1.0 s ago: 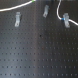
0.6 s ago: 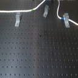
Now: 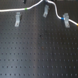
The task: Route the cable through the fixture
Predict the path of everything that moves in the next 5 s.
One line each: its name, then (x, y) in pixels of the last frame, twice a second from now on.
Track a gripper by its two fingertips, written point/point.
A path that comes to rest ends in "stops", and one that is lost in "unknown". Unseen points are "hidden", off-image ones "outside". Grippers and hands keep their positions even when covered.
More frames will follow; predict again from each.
white cable with colored bands: (42, 1) (42, 1) (42, 2) (42, 4) (43, 6) (43, 6) (43, 6) (42, 7) (43, 6) (44, 4) (44, 3)
robot gripper: (46, 1)/(45, 0) (45, 3)/(44, 1) (43, 5)/(43, 3) (42, 6)/(42, 4) (42, 8)/(42, 5) (42, 8)/(42, 5) (42, 8)/(42, 5) (42, 8)/(41, 5) (43, 8)/(42, 5) (45, 7)/(45, 5) (46, 6)/(46, 4)

